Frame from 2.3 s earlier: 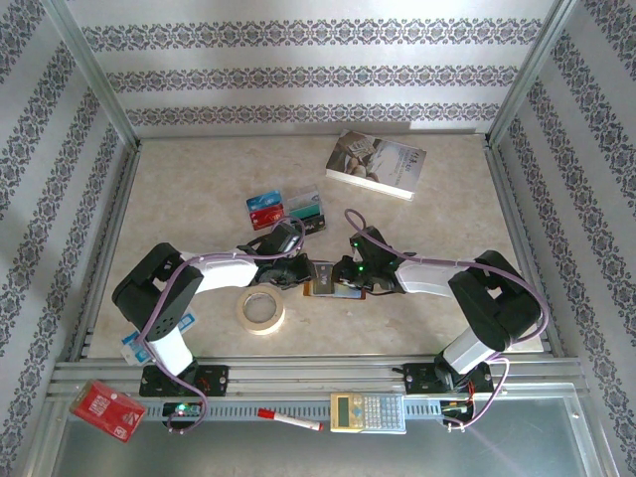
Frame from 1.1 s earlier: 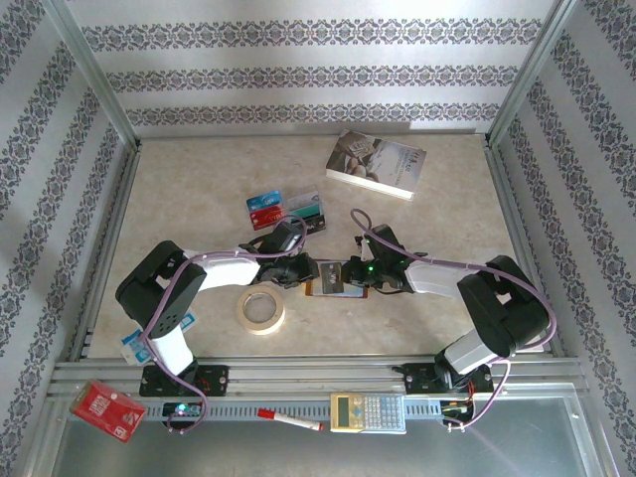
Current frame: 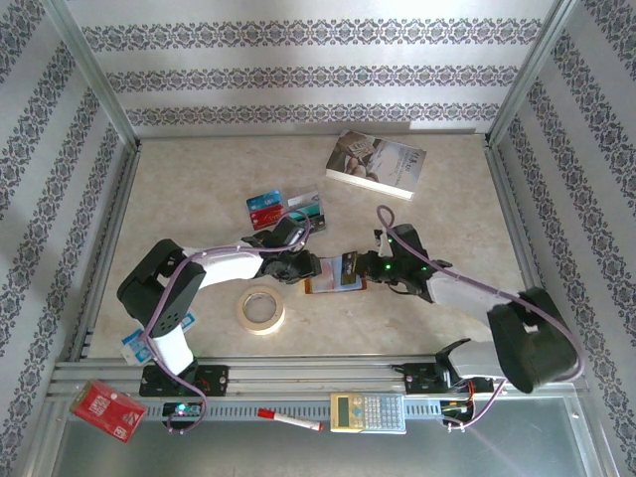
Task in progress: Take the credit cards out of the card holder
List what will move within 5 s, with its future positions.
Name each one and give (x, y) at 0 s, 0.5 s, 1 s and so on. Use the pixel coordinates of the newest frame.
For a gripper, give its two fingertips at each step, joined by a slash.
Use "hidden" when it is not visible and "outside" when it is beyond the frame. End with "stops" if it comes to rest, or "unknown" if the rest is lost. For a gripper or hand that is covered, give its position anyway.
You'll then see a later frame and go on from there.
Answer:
black credit card: (349, 268) (345, 240) (338, 223) (333, 212) (310, 210) (309, 207) (309, 213) (309, 220) stops
robot's left gripper: (309, 275)/(318, 272) (297, 234)/(317, 226) (324, 217)/(333, 210) (328, 211)/(328, 211) (307, 212)/(307, 212) (310, 211)/(310, 212) (314, 222)/(314, 223) (313, 223)/(313, 224) (308, 217)/(308, 218) (307, 215)/(308, 217) (307, 211)/(310, 216)
robot's right gripper: (354, 267)/(355, 267) (353, 240)/(353, 240) (343, 216)/(344, 216) (343, 212)/(343, 213) (348, 215)/(358, 224) (354, 227)/(374, 238) (356, 227)/(380, 241) (355, 229)/(379, 243) stops

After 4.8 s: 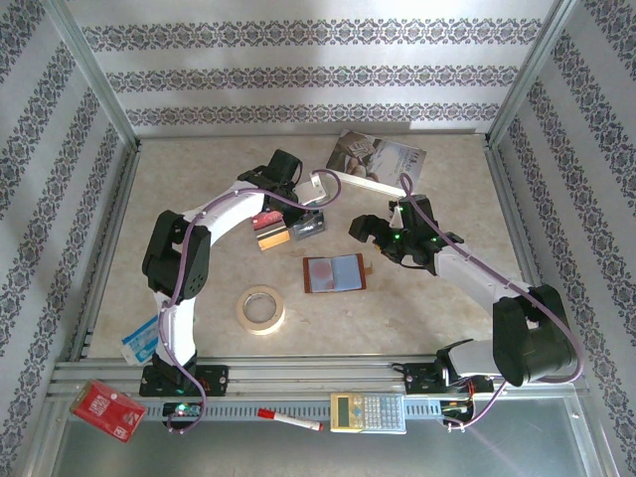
robot's left gripper: (307, 212)/(309, 217) (295, 199)/(306, 212) (237, 215)/(267, 214) (249, 239)/(275, 235) (274, 249)/(289, 243) (310, 269)/(316, 267) (314, 276)/(316, 275) (316, 273)/(320, 272) (336, 273)/(341, 272) (329, 263)/(336, 262) (311, 268)/(317, 267)
robot's right gripper: (352, 231)/(375, 246) (349, 232)/(373, 243) (322, 275)/(349, 271) (326, 285)/(349, 280) (331, 282)/(351, 280) (334, 280)/(349, 279) (337, 280)/(351, 278) (352, 269)/(368, 269) (363, 265)/(378, 268) (355, 261)/(368, 264) (336, 269)/(340, 270)

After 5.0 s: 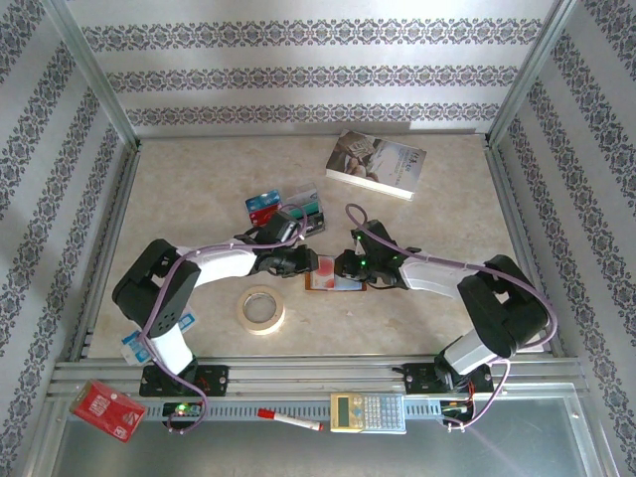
red and white credit card: (323, 272) (323, 273) (323, 273) (323, 272) (323, 272) (327, 272) (329, 271) (329, 271) (328, 270) (345, 267) (342, 233)
robot's left gripper: (311, 268)/(317, 267) (312, 269)/(317, 268) (311, 271)/(315, 270) (311, 271)/(315, 270) (311, 271)/(315, 270) (310, 271)/(317, 269) (312, 269)/(318, 268) (317, 269)/(320, 269) (317, 271)/(320, 270) (316, 269)/(322, 268) (310, 230)/(327, 226)
robot's right gripper: (336, 269)/(340, 270) (333, 269)/(337, 270) (331, 269)/(334, 271) (329, 269)/(333, 270) (330, 269)/(332, 269) (334, 267)/(334, 267) (337, 268)/(338, 268) (337, 267)/(337, 268) (333, 267)/(335, 268) (351, 263)/(352, 263) (351, 230)/(351, 230)

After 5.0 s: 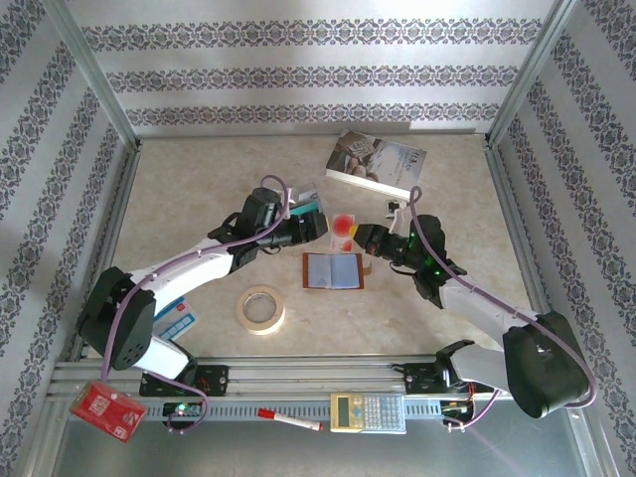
red and white credit card: (342, 233) (339, 222) (337, 215) (331, 215) (305, 210) (284, 208) (273, 211) (272, 215) (271, 216) (270, 221) (269, 223)
robot's left gripper: (310, 230)/(327, 225) (324, 224)/(334, 218) (329, 218)/(331, 216) (326, 219)/(326, 219) (292, 211)/(292, 211) (274, 206)/(275, 206) (269, 215)/(270, 215) (272, 215)/(273, 216) (269, 218)/(269, 219) (268, 219)/(270, 223) (264, 205)/(269, 213)
robot's right gripper: (350, 230)/(351, 230) (346, 215)/(346, 216) (347, 213)/(347, 213) (348, 216)/(352, 223) (361, 221)/(375, 236) (377, 223)/(394, 240) (377, 227)/(394, 244) (376, 228)/(393, 246) stops

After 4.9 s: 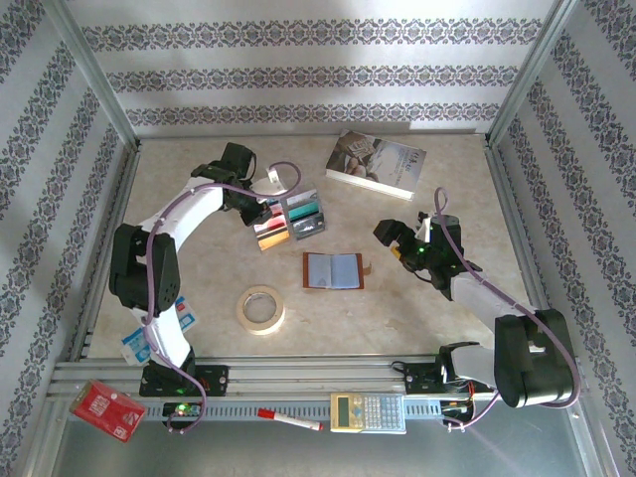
robot's left gripper: (265, 211)/(269, 216) (238, 198)/(265, 211) (226, 219)/(256, 218) (241, 231)/(266, 226) (286, 256)/(296, 252) (316, 264)/(320, 262) (316, 271)/(320, 269) (327, 267)/(333, 265) (339, 265)/(345, 263) (312, 260)/(318, 258) (312, 266)/(317, 265)
robot's right gripper: (375, 230)/(391, 248) (340, 246)/(365, 253) (317, 268)/(347, 263) (326, 274)/(354, 270) (331, 272)/(354, 270) (334, 270)/(353, 269) (343, 269)/(358, 270) (348, 263)/(361, 267) (363, 247)/(376, 252) (341, 258)/(348, 261) (331, 263)/(336, 265)

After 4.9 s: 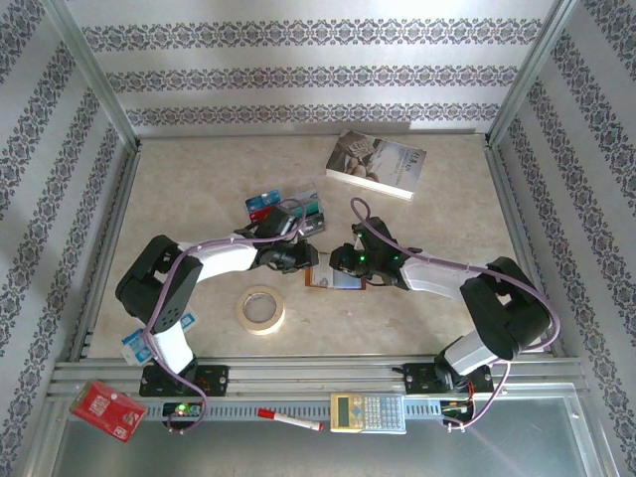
robot's right gripper: (331, 261)/(336, 264) (332, 267)/(335, 268) (332, 266)/(336, 267) (331, 268)/(335, 270) (331, 268)/(334, 269) (330, 268)/(332, 268) (334, 266)/(335, 266) (343, 266)/(344, 266) (343, 266)/(344, 266) (338, 265)/(341, 267) (332, 267)/(333, 268)

